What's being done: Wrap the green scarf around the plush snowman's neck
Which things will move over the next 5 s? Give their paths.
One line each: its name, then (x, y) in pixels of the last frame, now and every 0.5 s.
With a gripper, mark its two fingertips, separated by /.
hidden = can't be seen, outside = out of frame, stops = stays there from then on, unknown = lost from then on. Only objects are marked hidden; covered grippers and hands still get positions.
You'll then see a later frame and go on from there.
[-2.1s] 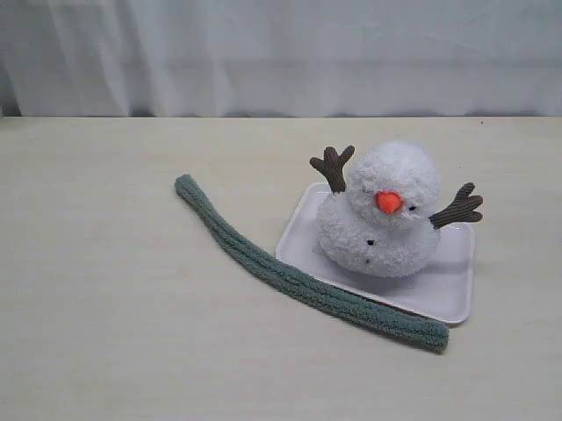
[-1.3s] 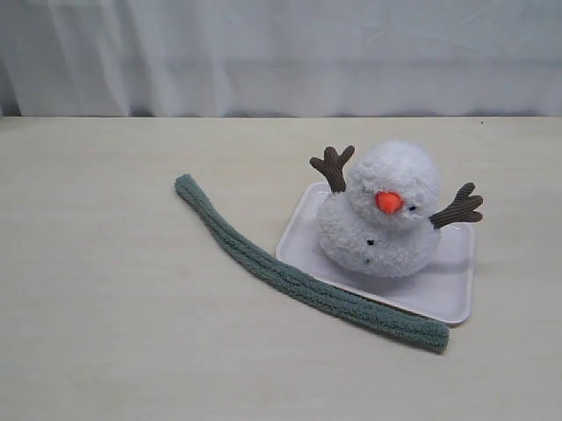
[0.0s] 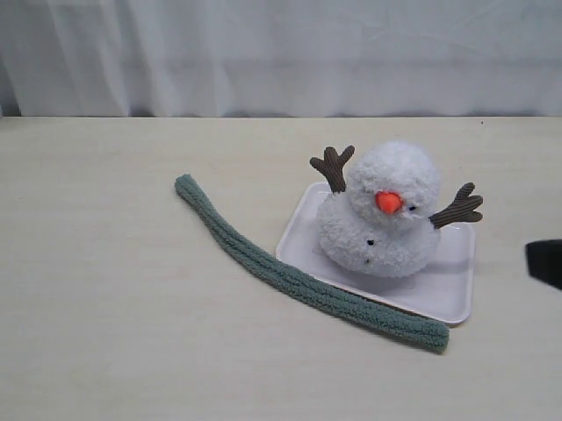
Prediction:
green scarf: (299, 281) (299, 281) (299, 281) (296, 279) (294, 277) (305, 257) (362, 196) (385, 180) (380, 169) (357, 143) (356, 131)
robot's right gripper: (534, 255)/outside (463, 329)/(492, 291) (425, 346)/(444, 308) (410, 345)/(426, 308) (420, 318)/(421, 314) (425, 251)/(427, 247) (428, 57)/(434, 48) outside (501, 4)/(507, 1) outside outside

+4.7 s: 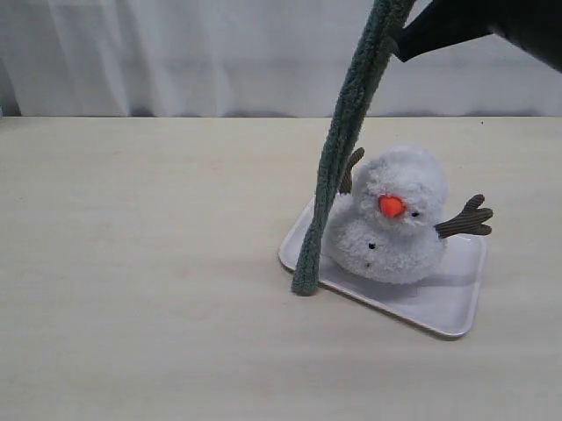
green scarf: (348, 127) (361, 134) (369, 144) (367, 156) (369, 161) (369, 167) (368, 176) (369, 179) (368, 178) (366, 179) (370, 182)
robot's right gripper: outside outside (529, 26)/(534, 24) (501, 105)/(505, 103) (523, 150)/(528, 148) (513, 200)/(517, 199) (446, 246)/(450, 245) (434, 271)/(437, 270) (428, 298)/(431, 297) (391, 300)/(421, 286) (397, 261)/(432, 246)

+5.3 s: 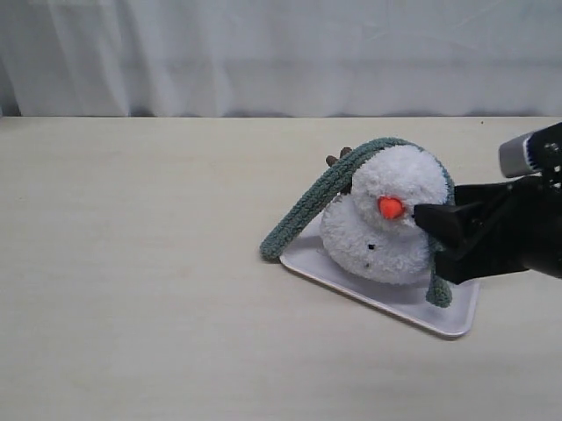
robot's right gripper: (413, 215)/(452, 198) outside (547, 104)/outside (432, 131)/(460, 136) (439, 129)/(468, 130) (379, 109)/(402, 103) (393, 133)/(415, 112) (445, 159)/(468, 152) (434, 172)/(456, 166) (429, 193)/(450, 188) (432, 185)/(454, 180)

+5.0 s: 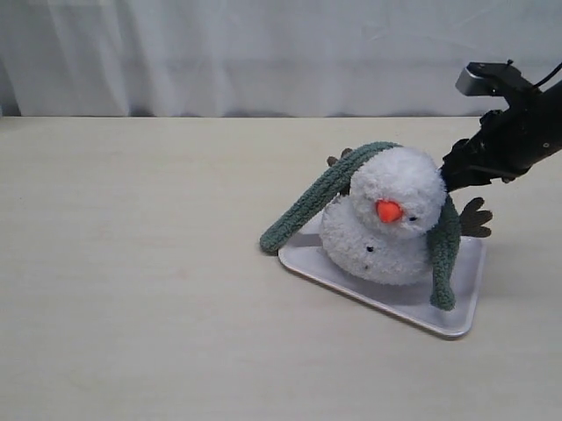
green scarf: (372, 191) (372, 191) (372, 191) (371, 191) (370, 191) (366, 193) (361, 195) (373, 190) stops
white plush snowman: (390, 219) (392, 218) (392, 218) (390, 217) (389, 217) (385, 217) (382, 217) (396, 212) stops
robot's right gripper: (432, 185)/(454, 180) (431, 108)/(456, 102) (399, 154)/(432, 132) (386, 187)/(415, 162) (384, 195)/(407, 168) (390, 196)/(399, 166) (376, 206)/(373, 172) (406, 194)/(400, 158) (391, 172)/(391, 127) (307, 223)/(303, 183) (297, 219)/(288, 186)

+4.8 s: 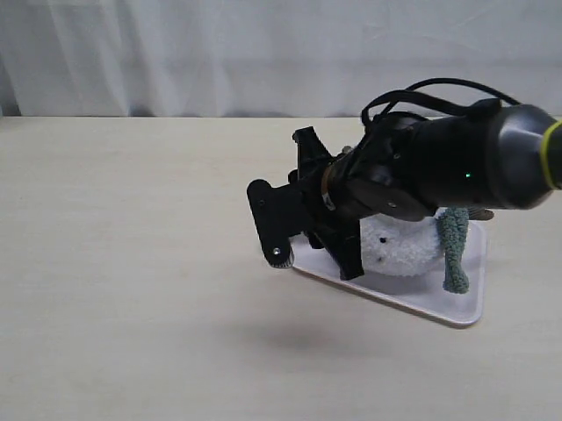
green scarf: (376, 189) (376, 189) (376, 189) (376, 189) (377, 184) (382, 171) (383, 177) (386, 189) (394, 201) (397, 206) (398, 207)
robot's right gripper: (310, 231)/(299, 196) (312, 234)/(299, 203) (315, 241)/(301, 212) (313, 232)/(307, 220) (312, 211)/(310, 208) (313, 157)/(313, 154) (326, 141)/(326, 137) (327, 222)/(327, 218) (341, 248)/(340, 243) (338, 242)/(338, 201) (398, 129)/(440, 109)

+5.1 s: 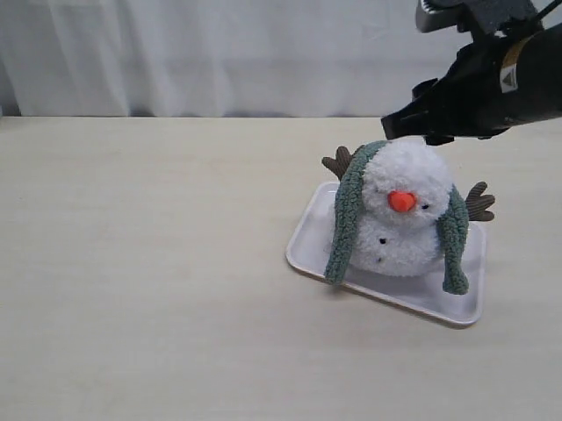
green scarf: (398, 207) (397, 208) (395, 213) (396, 219) (393, 215) (393, 216) (411, 222) (415, 219) (414, 217) (414, 216) (409, 213)
white plush snowman: (399, 210) (399, 210) (400, 212) (403, 216) (400, 211) (400, 211) (422, 214) (427, 214) (427, 214) (425, 213) (420, 210)
white rectangular tray: (390, 252) (390, 252) (390, 252) (390, 252) (390, 252) (390, 252) (406, 255) (410, 255) (410, 255) (410, 255) (406, 253)
robot's right gripper: (406, 121)/(450, 107) (369, 130)/(374, 129) (360, 162)/(362, 161) (358, 176)/(361, 175) (339, 141)/(342, 140) (328, 166)/(330, 165) (360, 188)/(362, 186) (358, 152)/(360, 151) outside (512, 254)/(531, 268) (483, 242)/(499, 256)

